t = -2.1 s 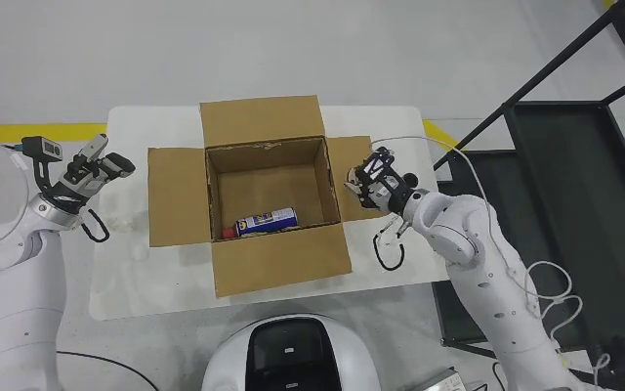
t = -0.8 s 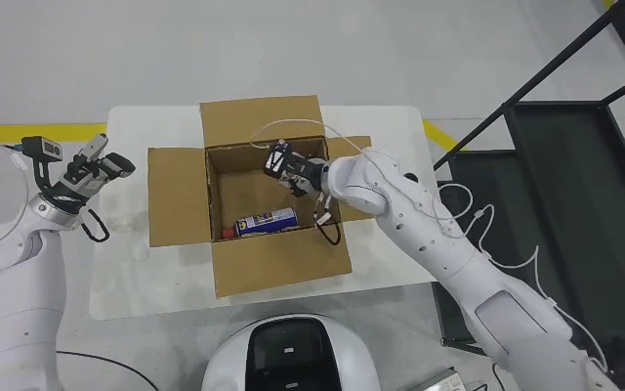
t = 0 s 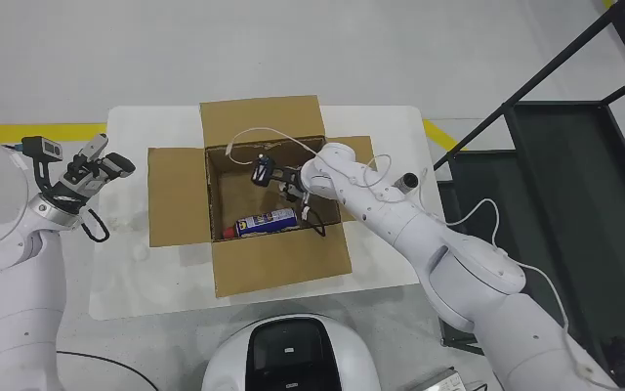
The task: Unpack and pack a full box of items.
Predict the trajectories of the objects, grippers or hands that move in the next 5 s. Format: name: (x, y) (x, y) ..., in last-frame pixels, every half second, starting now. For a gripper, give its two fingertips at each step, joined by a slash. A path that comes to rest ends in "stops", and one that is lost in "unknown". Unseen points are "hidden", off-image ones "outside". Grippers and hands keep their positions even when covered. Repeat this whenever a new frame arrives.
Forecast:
metal cylinder: (406, 184) (406, 184) (406, 184) (406, 184) (406, 184) (406, 184) (406, 184) (406, 184) (409, 174) (355, 169) (313, 173)
robot's right gripper: (282, 195)/(287, 181) (272, 203)/(286, 162) (289, 204)/(310, 150) (345, 208)/(378, 162) (354, 203)/(389, 161) (396, 193)/(434, 176) (389, 187)/(427, 177) (384, 186)/(418, 176) (398, 175)/(410, 171) (353, 166)/(365, 154) (297, 183)/(307, 168)

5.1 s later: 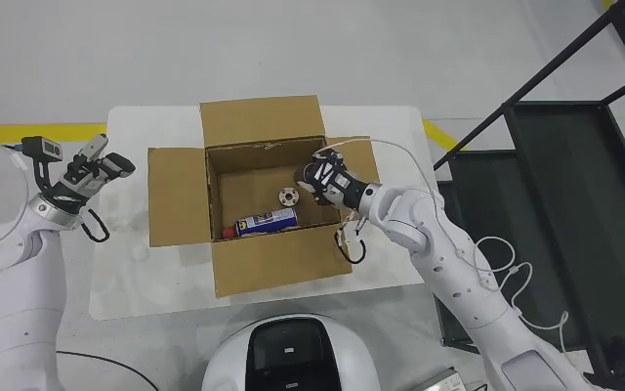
metal cylinder: (306, 174) (286, 177) (267, 188) (271, 191) (262, 193) (254, 197) (252, 204) stops
robot's left gripper: (130, 155)/(101, 136) (130, 155)/(101, 136) (130, 155)/(101, 136) (130, 155)/(101, 136) (130, 155)/(101, 136) (130, 155)/(101, 136) (129, 165)/(110, 141) (164, 164)/(142, 142) (193, 156)/(175, 138) (221, 166)/(211, 150) (222, 169)/(220, 154)
robot's right gripper: (297, 183)/(307, 168) (279, 187)/(286, 170) (254, 197)/(259, 181) (264, 197)/(269, 183) (251, 203)/(268, 156) (281, 212)/(303, 155) (328, 213)/(349, 169) (330, 210)/(351, 168) (372, 176)/(387, 167) (368, 176)/(382, 183) (360, 199)/(355, 191)

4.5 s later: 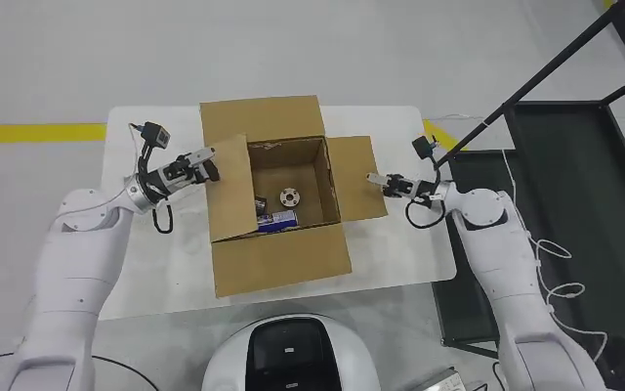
cardboard box: (280, 194) (276, 194) (273, 195) (273, 195) (273, 195) (273, 195) (273, 195) (273, 195) (273, 194) (272, 187) (270, 175)
robot's left gripper: (221, 166)/(211, 150) (222, 169)/(220, 154) (207, 159)/(202, 143) (203, 149)/(198, 133) (168, 119)/(156, 95) (172, 117)/(159, 94) (177, 121)/(168, 96) (165, 114)/(155, 83) stops
robot's right gripper: (368, 176)/(382, 183) (360, 199)/(355, 191) (298, 216)/(313, 196) (291, 226)/(312, 202) (336, 223)/(344, 210) (346, 226)/(354, 217) (353, 217)/(361, 218) (353, 233)/(364, 246) (344, 249)/(342, 267) (360, 223)/(335, 249) (347, 174)/(332, 197)

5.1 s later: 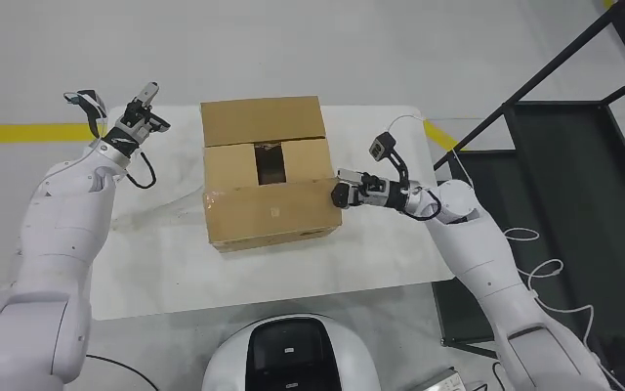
cardboard box: (270, 173) (270, 173) (270, 173) (271, 179) (272, 186) stops
robot's left gripper: (165, 114)/(154, 83) (170, 118)/(167, 87) (191, 132)/(196, 97) (203, 122)/(199, 85) (213, 132)/(203, 101) (213, 149)/(208, 125) (209, 153)/(201, 131) (189, 155)/(170, 133) (187, 151)/(166, 128) (176, 146)/(149, 122) (172, 174)/(138, 152)
robot's right gripper: (341, 172)/(331, 194) (323, 175)/(329, 187) (326, 182)/(332, 191) (326, 183)/(333, 192) (324, 183)/(333, 192) (324, 172)/(332, 184) (307, 151)/(319, 175) (301, 152)/(318, 175) stops

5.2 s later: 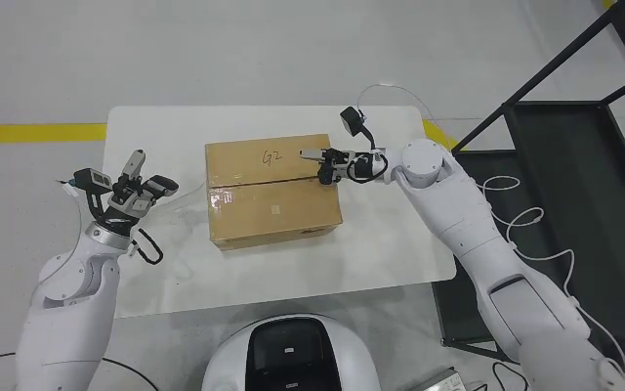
clear tape strip: (156, 211) (156, 211) (156, 211) (156, 211) (156, 211) (156, 211) (156, 210) (156, 205) (159, 193) (162, 181) (184, 181)
robot's left gripper: (172, 174)/(138, 152) (173, 183)/(137, 162) (177, 217)/(138, 200) (179, 218)/(141, 201) (191, 225)/(159, 201) (185, 220)/(146, 197) (175, 206)/(157, 195) (159, 199)/(159, 199) (158, 183)/(158, 183) (181, 170)/(181, 169) (206, 173)/(205, 159)

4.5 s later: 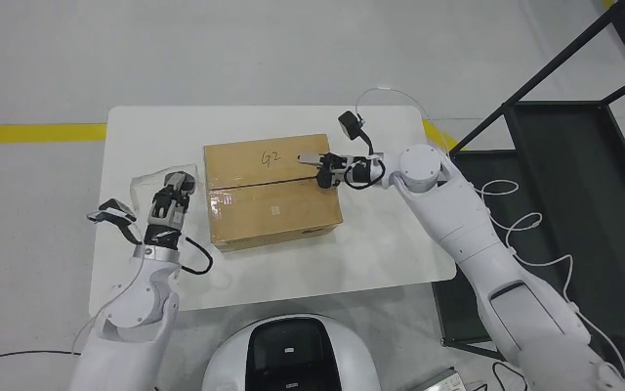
clear tape strip: (162, 181) (184, 181) (205, 181) (214, 181) (214, 181) (214, 181) (214, 181) (214, 181) (211, 175) (211, 174) (213, 179)
robot's left gripper: (181, 170)/(181, 169) (206, 173)/(205, 159) (219, 187)/(213, 161) (223, 189)/(200, 168) (212, 195)/(180, 178) (146, 195)/(113, 172) (193, 221)/(174, 193) (199, 205)/(170, 173) (196, 188)/(176, 165) (183, 165)/(183, 165) (182, 193)/(173, 185)

